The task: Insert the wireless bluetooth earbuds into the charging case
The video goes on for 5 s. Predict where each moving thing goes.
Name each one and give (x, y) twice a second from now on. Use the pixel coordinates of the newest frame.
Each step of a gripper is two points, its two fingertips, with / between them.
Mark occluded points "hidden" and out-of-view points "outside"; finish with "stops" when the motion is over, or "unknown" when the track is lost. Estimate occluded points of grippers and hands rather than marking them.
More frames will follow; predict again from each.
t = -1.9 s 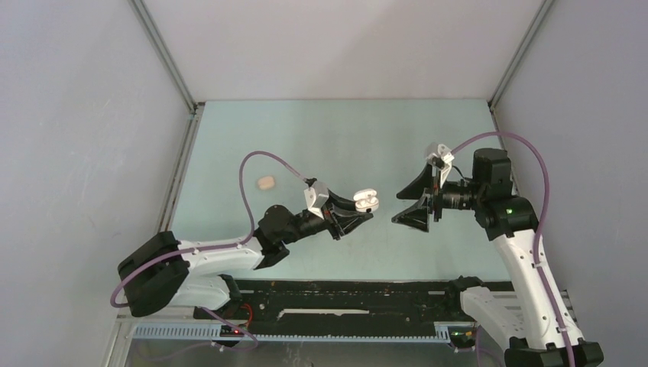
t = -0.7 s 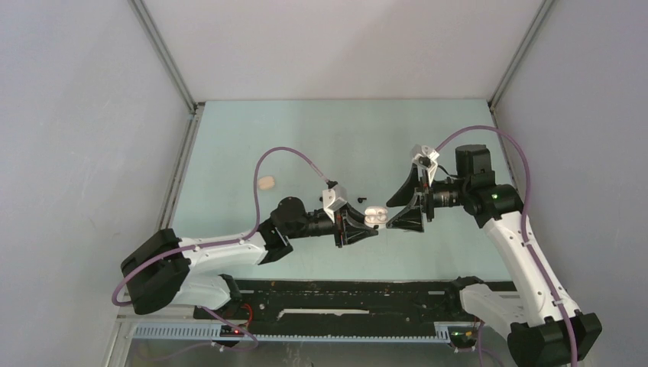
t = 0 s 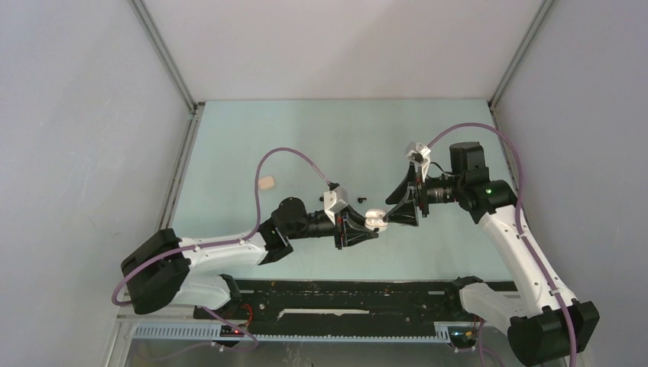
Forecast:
white earbud charging case: (376, 219) (376, 220) (377, 222) (380, 221) (392, 199) (394, 180) (388, 178) (386, 181) (381, 184) stops
robot's left gripper: (377, 229)/(378, 233) (377, 230)/(378, 234) (379, 230)/(380, 234) (380, 229)/(381, 233) (390, 205)/(393, 209) (396, 182)/(400, 183) (390, 185)/(393, 184) (388, 190)/(391, 188) (382, 193)/(389, 189) (353, 204)/(364, 200) (280, 163)/(298, 168)
robot's right gripper: (383, 217)/(385, 201) (383, 222)/(383, 204) (384, 228)/(381, 209) (393, 228)/(391, 210) (413, 197)/(428, 186) (420, 194)/(440, 185) stops

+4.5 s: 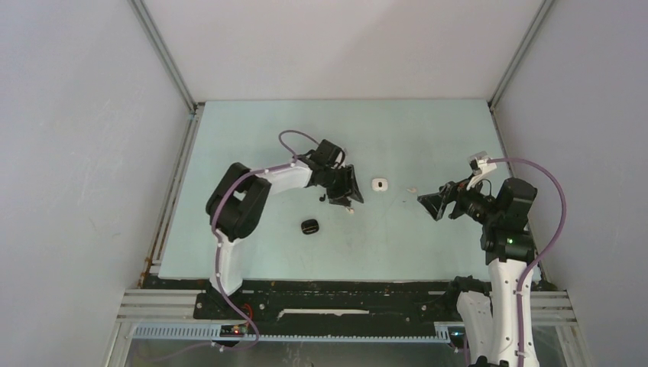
pink earbud charging case: hidden (266, 182) (266, 182) (266, 182) (266, 182) (270, 186) (293, 189) (335, 207) (371, 223) (370, 231) (370, 235)
robot's left gripper: (351, 204)/(362, 200) (278, 163)/(296, 169) (262, 177)/(274, 187) (264, 177)/(274, 187) (262, 177)/(271, 186) (264, 185)/(272, 191) (295, 183)/(303, 190) (355, 214)/(360, 220) (368, 223)/(370, 228) (369, 229)/(369, 233) (369, 234)/(368, 238)
robot's right gripper: (419, 196)/(439, 187) (418, 198)/(438, 187) (411, 202)/(430, 190) (410, 202)/(428, 190) (411, 202)/(430, 190) (411, 202)/(430, 190) (412, 202)/(431, 191) (403, 213)/(411, 201) (389, 230)/(390, 211) (380, 244)/(376, 222) (375, 243)/(371, 226)

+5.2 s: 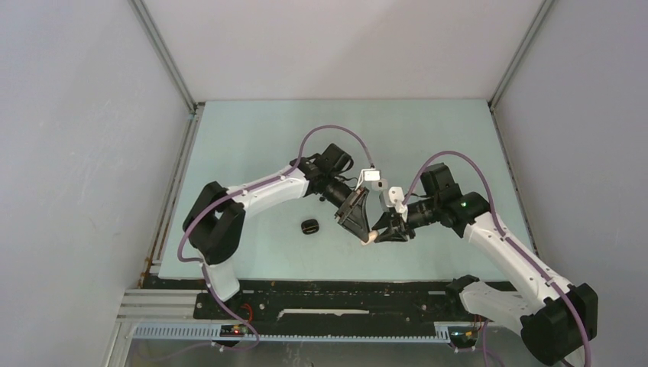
pink earbud charging case: (370, 237) (370, 235) (375, 225) (381, 213) (382, 214) (380, 220) (370, 241) (367, 249) (369, 244) (373, 238) (375, 234)
robot's left gripper: (369, 237)/(369, 240) (362, 211)/(365, 214) (343, 184)/(351, 198) (363, 207)/(366, 219) (380, 214)/(382, 223) (384, 220)/(385, 223) (364, 255)/(365, 260) (369, 249)/(370, 254) (371, 245)/(371, 250) (371, 240)/(373, 249) (371, 239)/(373, 247)
robot's right gripper: (373, 238)/(371, 231) (374, 235)/(373, 232) (380, 214)/(380, 211) (387, 211)/(387, 208) (388, 210)/(388, 208) (389, 215)/(388, 206) (382, 233)/(381, 219) (375, 245)/(373, 231) (375, 248)/(372, 234) (377, 239)/(377, 233) (379, 235)/(379, 230)

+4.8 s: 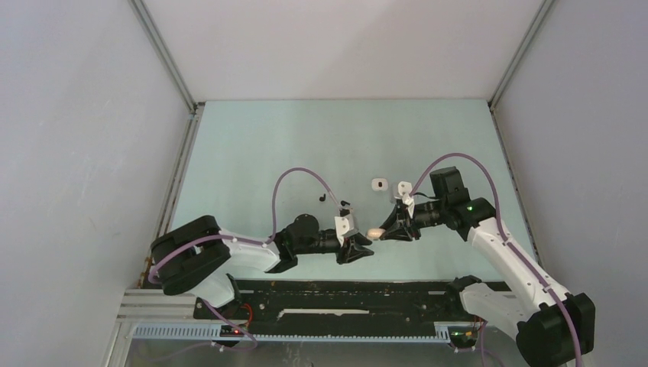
robot's right gripper: (379, 235)/(379, 230) (379, 236)/(378, 231) (378, 238)/(377, 232) (377, 238)/(377, 233) (377, 238)/(376, 233) (376, 238)/(376, 233) (376, 239)/(376, 234) (376, 239)/(376, 235) (376, 241)/(376, 236) (376, 242)/(376, 236) (377, 226)/(379, 215)

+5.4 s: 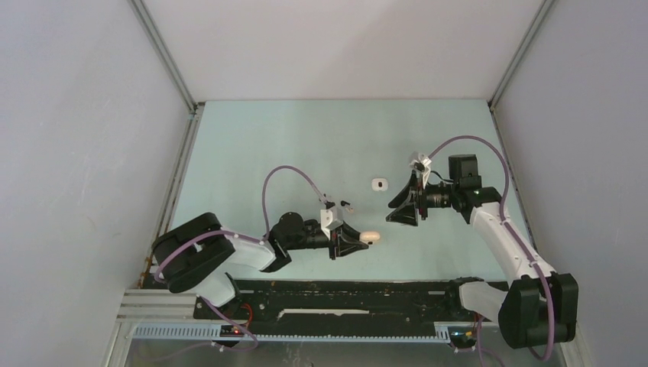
robot's right gripper: (386, 217)/(388, 205) (378, 236)/(378, 214) (376, 239)/(377, 220) (376, 244)/(375, 230) (376, 244)/(375, 238) (375, 245)/(374, 239) (375, 243)/(375, 237) (376, 230)/(376, 223) (383, 218)/(384, 210) (405, 186)/(414, 185) (411, 180)/(419, 180)

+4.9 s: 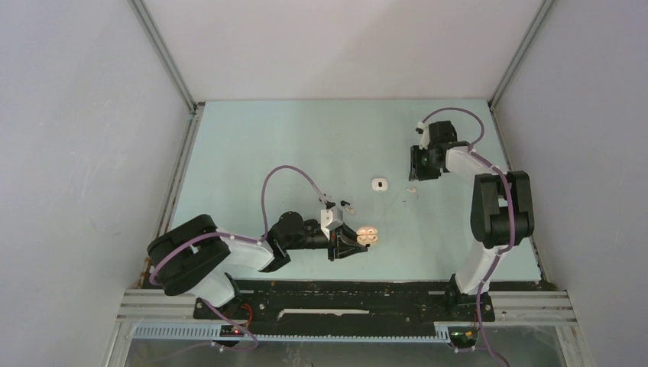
pink earbud charging case: (367, 236) (367, 236) (367, 236) (367, 238) (367, 239) (367, 235) (363, 229) (349, 215) (324, 199) (301, 194) (299, 197)
pink earbud: (412, 190) (412, 190) (412, 190) (412, 191) (411, 187) (400, 182) (384, 169) hidden hidden (326, 208) (326, 208)
robot's left gripper: (367, 243)/(368, 247) (367, 243)/(368, 248) (367, 244)/(368, 248) (367, 244)/(368, 248) (367, 246)/(367, 251) (366, 243)/(367, 247) (364, 239)/(365, 243) (357, 222)/(359, 226) (318, 200)/(322, 203) (304, 200)/(308, 202) (301, 205)/(305, 207)
robot's right gripper: (411, 178)/(419, 178) (411, 183)/(420, 183) (411, 189)/(419, 188) (412, 191)/(417, 191) (411, 189)/(414, 189) (402, 179)/(404, 177) (404, 132)/(406, 129) (396, 179)/(396, 179) (386, 190)/(387, 189) (378, 198)/(379, 195) (355, 201)/(357, 197)

